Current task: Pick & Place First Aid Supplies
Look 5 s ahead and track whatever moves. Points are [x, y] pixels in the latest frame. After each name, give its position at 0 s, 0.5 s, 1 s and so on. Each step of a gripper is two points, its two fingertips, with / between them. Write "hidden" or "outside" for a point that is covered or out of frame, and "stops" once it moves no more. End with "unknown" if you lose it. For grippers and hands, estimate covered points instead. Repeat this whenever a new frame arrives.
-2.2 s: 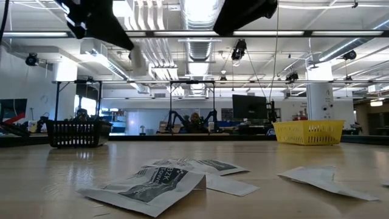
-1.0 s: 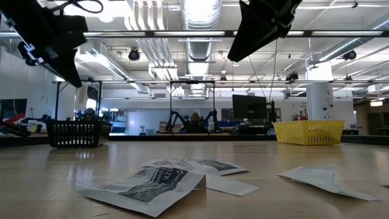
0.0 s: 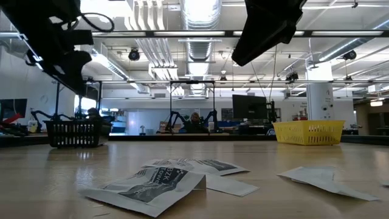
white towelette packet: hidden hidden hidden hidden hidden hidden hidden hidden hidden [383, 121] [361, 96]
robot's left gripper: [79, 91]/[84, 93] [106, 67]/[110, 66] [127, 54]/[128, 52] [131, 70]/[132, 70] [131, 64]/[131, 64] stops
robot's right gripper: [236, 62]/[239, 64] [278, 61]/[275, 65] outside outside outside outside outside outside outside outside [350, 91]/[350, 90]

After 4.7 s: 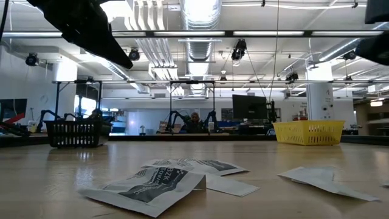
white towelette packet: [383, 121] [339, 90] [315, 90] hidden hidden hidden hidden hidden hidden hidden hidden
robot's left gripper: [131, 65]/[131, 65] [131, 65]/[131, 65] [130, 66]/[131, 65] [131, 65]/[131, 65] [129, 67]/[129, 65] [130, 67]/[129, 65] [128, 68]/[127, 66] [133, 60]/[131, 55] [145, 67]/[142, 62] [160, 80]/[155, 76] [158, 52]/[145, 36]
robot's right gripper: outside [321, 82]/[321, 82] [303, 92]/[303, 92] [302, 98]/[302, 98] [300, 110]/[300, 110] [301, 112]/[302, 112] [296, 108]/[299, 108] [301, 100]/[303, 102] [286, 51]/[285, 55] [285, 46]/[284, 50] [280, 82]/[279, 85]

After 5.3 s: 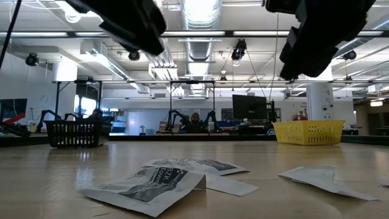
printed white towelette packet: [171, 164] [171, 164] [171, 164] [177, 160] [183, 156] [187, 152] [182, 152] stops
printed white towelette packet: [214, 167] [214, 167] [214, 167] [212, 163] [210, 159] [208, 156] stops
robot's left gripper: [158, 49]/[144, 33] [154, 94]/[147, 89] [172, 134]/[167, 136] [164, 151]/[162, 156] [166, 150]/[170, 153] [162, 150]/[168, 152] [164, 140]/[168, 142] [168, 131]/[168, 131] [168, 141]/[168, 141] [163, 153]/[163, 153] [162, 152]/[162, 152]
robot's right gripper: [286, 74]/[284, 77] [325, 54]/[320, 59] [321, 62]/[317, 67] [303, 66]/[300, 69] [282, 72]/[281, 75] [250, 80]/[251, 82] [247, 91]/[248, 93] [259, 107]/[260, 108] [250, 102]/[252, 103] [240, 95]/[241, 97] [233, 125]/[236, 128]

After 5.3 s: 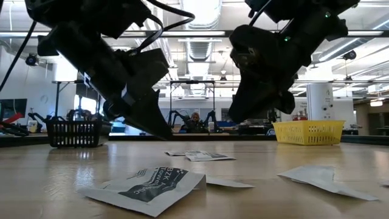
printed white towelette packet: [184, 153] [187, 152] [188, 152] [188, 152] [188, 151] [194, 148] [206, 139] [221, 130] [247, 115] [272, 101] [292, 102]
printed white towelette packet: [208, 156] [208, 156] [208, 156] [209, 157] [210, 157] [213, 157] [218, 158] [223, 158] stops
robot's left gripper: [170, 137]/[170, 137] [171, 150]/[171, 150] [170, 154]/[170, 154] [168, 157]/[168, 157] [168, 158]/[168, 158] [168, 157]/[168, 157] [169, 156]/[169, 156] [165, 138]/[168, 137] [164, 135]/[170, 133] stops
robot's right gripper: [229, 118]/[233, 122] [224, 124]/[227, 126] [212, 116]/[219, 123] [202, 144]/[212, 152] [187, 152]/[197, 160] [197, 153]/[199, 154] [200, 147]/[200, 147] [228, 126]/[228, 126] [252, 87]/[252, 87] [277, 90]/[277, 90] [295, 100]/[295, 100]

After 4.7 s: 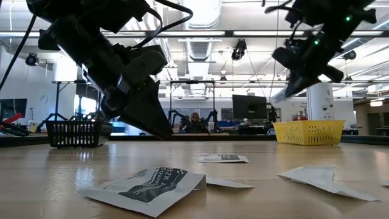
printed white towelette packet: [283, 95] [296, 107] hidden hidden hidden hidden hidden hidden hidden hidden hidden
plain white packet: [218, 181] [218, 181] [218, 181] [218, 181] [218, 181] [218, 181] [218, 181] [218, 181] [218, 181] [212, 176] [206, 166]
robot's left gripper: [165, 135]/[170, 133] [165, 135]/[170, 133] [165, 135]/[170, 133] [163, 138]/[166, 136] [172, 108]/[168, 105] [158, 73]/[147, 62] [161, 76]/[151, 65] [197, 91]/[193, 84] [204, 147]/[204, 147] [189, 169]/[189, 169] [185, 173]/[185, 173]
robot's right gripper: [286, 96]/[287, 96] [301, 108]/[301, 108] [305, 114]/[306, 114] [304, 101]/[310, 102] [300, 85]/[304, 88] [279, 35]/[280, 41] [281, 42]/[282, 47] [271, 59]/[272, 65] [259, 60]/[260, 65] [257, 55]/[258, 60] [261, 53]/[262, 59]

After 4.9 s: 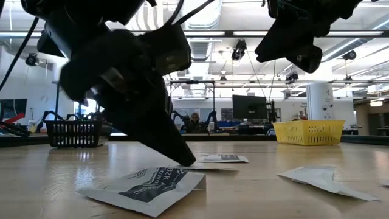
plain white packet: [205, 168] [210, 161] [210, 161] [209, 161] [208, 162] [208, 162] [207, 162] [207, 162] [203, 162] [200, 161] [197, 162]
robot's left gripper: [183, 176]/[183, 176] [188, 170]/[188, 170] [185, 175]/[185, 175] [181, 180]/[181, 180] [181, 180]/[181, 180] [182, 179]/[182, 179] [183, 178]/[183, 178] [184, 177]/[185, 177] [183, 178]/[184, 178] [167, 189]/[168, 188] [168, 188]/[168, 188]
robot's right gripper: [257, 55]/[258, 60] [288, 41]/[286, 47] [286, 48]/[281, 50] [281, 88]/[276, 87] [265, 130]/[259, 127] [246, 153]/[232, 142] [243, 168]/[231, 158] [232, 161]/[225, 154] [236, 163]/[231, 157] [239, 163]/[229, 154] [221, 163]/[216, 155]

